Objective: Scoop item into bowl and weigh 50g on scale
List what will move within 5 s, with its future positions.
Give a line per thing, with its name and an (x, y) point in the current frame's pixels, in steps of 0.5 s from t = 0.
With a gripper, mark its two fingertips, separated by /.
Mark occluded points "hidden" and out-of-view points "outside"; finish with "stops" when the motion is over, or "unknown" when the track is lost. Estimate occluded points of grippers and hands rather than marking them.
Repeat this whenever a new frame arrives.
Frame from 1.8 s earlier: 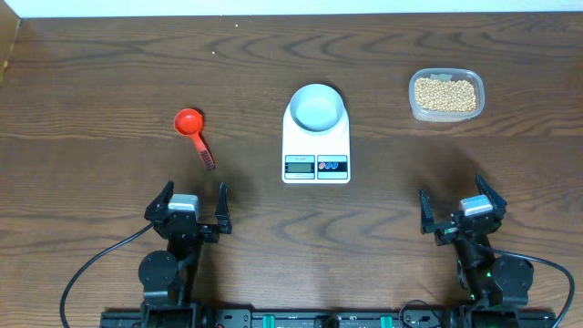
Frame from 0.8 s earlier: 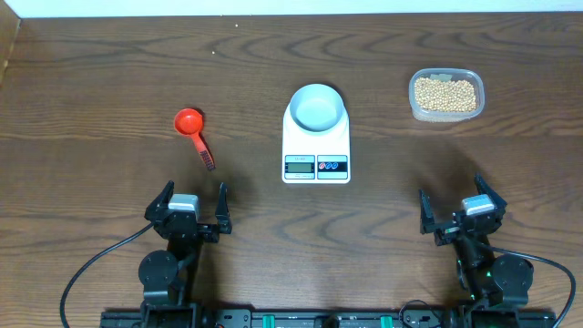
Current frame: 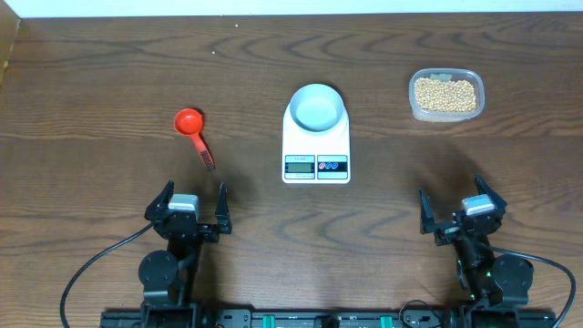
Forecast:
robot's left gripper: (175, 182)/(223, 187) (175, 182)/(223, 187) (175, 182)/(223, 187) (175, 182)/(223, 187) (175, 182)/(223, 187) (175, 182)/(223, 187) (174, 182)/(223, 186) (183, 172)/(231, 182) (195, 129)/(240, 140) (198, 112)/(241, 118) (199, 118)/(241, 120)

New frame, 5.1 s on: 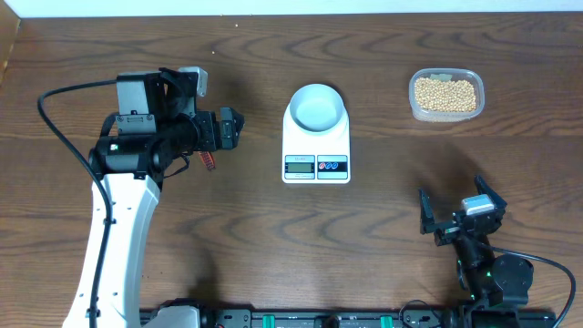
red measuring scoop: (193, 135) (193, 135) (193, 135) (193, 135) (193, 135) (193, 135) (195, 134) (203, 125) (214, 111) (224, 97) (237, 88)
robot's left gripper: (199, 118)/(241, 119) (180, 121)/(223, 112) (154, 120)/(192, 102) (165, 129)/(193, 114) (162, 120)/(189, 109) (170, 125)/(191, 118) (178, 128)/(190, 124) (180, 118)/(181, 117) (189, 86)/(190, 85) (207, 89)/(208, 88) (218, 91)/(219, 89)
robot's right gripper: (421, 190)/(472, 177) (421, 190)/(472, 177) (421, 190)/(472, 177) (421, 190)/(472, 177) (421, 190)/(472, 177) (421, 190)/(472, 177) (421, 190)/(472, 177) (421, 190)/(472, 177) (421, 190)/(472, 177) (421, 190)/(471, 177) (403, 200)/(446, 179)

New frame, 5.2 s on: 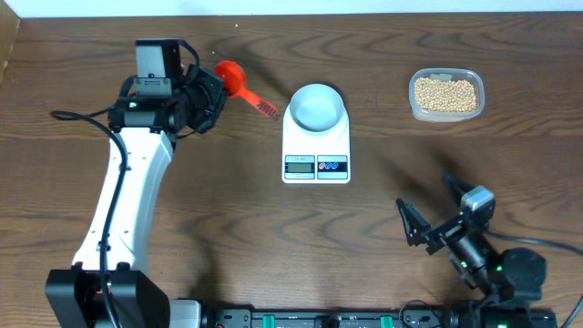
red measuring scoop: (242, 87) (266, 87) (284, 91) (302, 107) (313, 116) (320, 119) stops
robot's left gripper: (227, 92)/(227, 90) (251, 96)/(251, 94) (269, 101)/(269, 99) (285, 120)/(285, 118) (295, 126)/(295, 124) (302, 130)/(303, 128) stops
robot's right gripper: (399, 200)/(439, 176) (386, 157)/(406, 126) (383, 122)/(396, 110) (346, 129)/(358, 121) (330, 128)/(343, 123) (334, 125)/(341, 123) (333, 126)/(339, 125) (334, 126)/(338, 125) (329, 129)/(332, 128) (329, 127)/(332, 126) (331, 125)/(331, 125)

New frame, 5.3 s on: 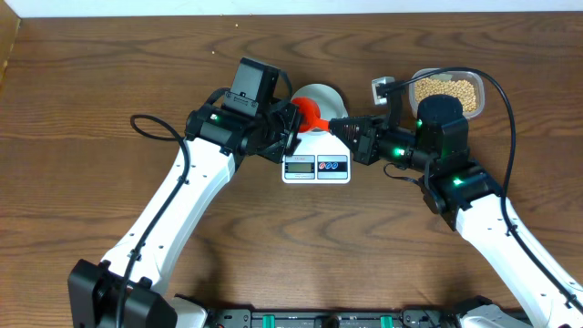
red measuring scoop: (319, 119) (344, 110) (371, 105) (397, 106) (422, 107) (428, 109) (427, 112) stops
robot's left gripper: (299, 137)/(304, 122) (297, 140)/(307, 116) (284, 119)/(305, 107) (293, 118)/(306, 118) (322, 158)/(323, 159) (322, 170)/(323, 170) (315, 169)/(316, 170) (319, 161)/(321, 161) (323, 164)/(325, 164) stops
robot's right gripper: (331, 125)/(331, 125) (354, 113)/(354, 113) (378, 116)/(378, 116) (402, 102)/(402, 102) (426, 107)/(426, 107) (433, 111)/(433, 111) (432, 112)/(432, 112) (432, 114)/(432, 114) stops

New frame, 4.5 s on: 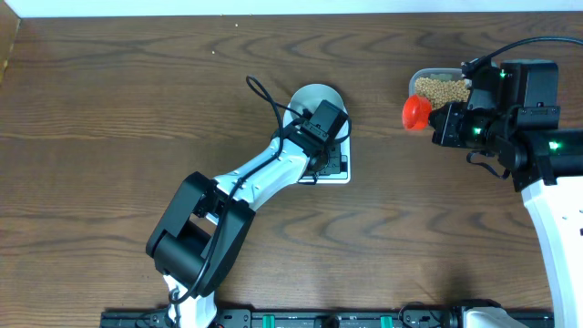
red measuring scoop: (427, 116) (427, 116) (427, 116) (427, 117) (427, 116) (427, 115) (427, 114) (427, 114) (427, 114) (457, 98) (488, 82)
robot's left gripper: (324, 163)/(325, 163) (325, 165)/(326, 165) (324, 164)/(326, 164) (323, 166)/(324, 166) (318, 158)/(319, 158) (295, 164)/(297, 164) (291, 164)/(293, 164) (273, 150)/(312, 173) (269, 153)/(307, 176) stops
robot's right gripper: (432, 117)/(432, 117) (432, 117)/(432, 117) (432, 117)/(432, 117) (432, 118)/(432, 118) (432, 117)/(432, 117) (432, 115)/(432, 115) (432, 115)/(432, 115) (432, 115)/(432, 115) (432, 115)/(432, 115) (442, 115)/(442, 115) (495, 80)/(495, 80)

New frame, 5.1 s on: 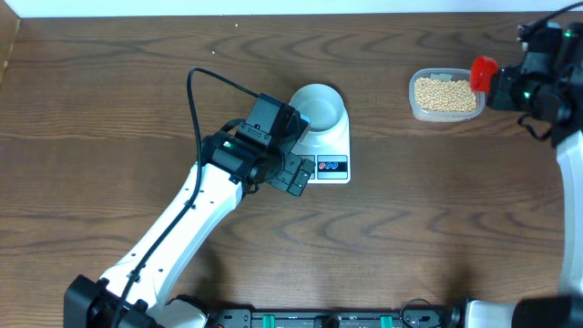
red measuring scoop: (494, 79) (482, 85) (470, 90) (459, 95) (456, 95) (454, 95) (452, 96) (463, 99) (469, 98) (484, 89) (486, 91)
robot's right gripper: (493, 78)/(493, 78) (478, 87)/(478, 87) (473, 96)/(473, 96) (455, 97)/(455, 97) (463, 97)/(463, 97) (454, 99)/(454, 99) (452, 101)/(452, 101) (471, 106)/(471, 106) (482, 103)/(482, 103) (496, 96)/(496, 96) (496, 96)/(496, 96)

